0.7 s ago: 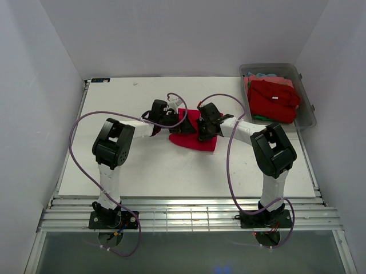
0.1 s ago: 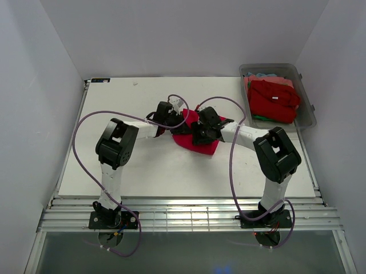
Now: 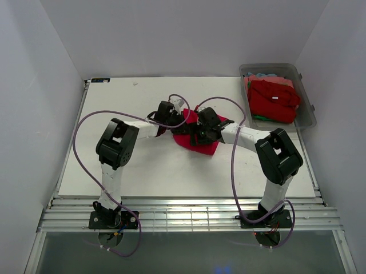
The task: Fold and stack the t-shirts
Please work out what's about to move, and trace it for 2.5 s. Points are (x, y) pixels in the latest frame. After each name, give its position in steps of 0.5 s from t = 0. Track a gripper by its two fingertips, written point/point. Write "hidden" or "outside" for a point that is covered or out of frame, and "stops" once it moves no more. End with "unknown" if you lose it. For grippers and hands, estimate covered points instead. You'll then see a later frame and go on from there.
folded red t-shirt: (199, 132) (171, 125) (142, 118) (110, 113) (107, 116) (105, 118)
robot's left gripper: (190, 132)/(190, 132) (167, 125)/(167, 125) (135, 113)/(135, 113) (100, 110)/(101, 110) (81, 117)/(95, 113) (113, 111)/(127, 106)
robot's right gripper: (191, 144)/(202, 141) (194, 139)/(210, 135) (199, 141)/(215, 137) (199, 147)/(215, 142) (203, 152)/(219, 147) (205, 146)/(222, 142)

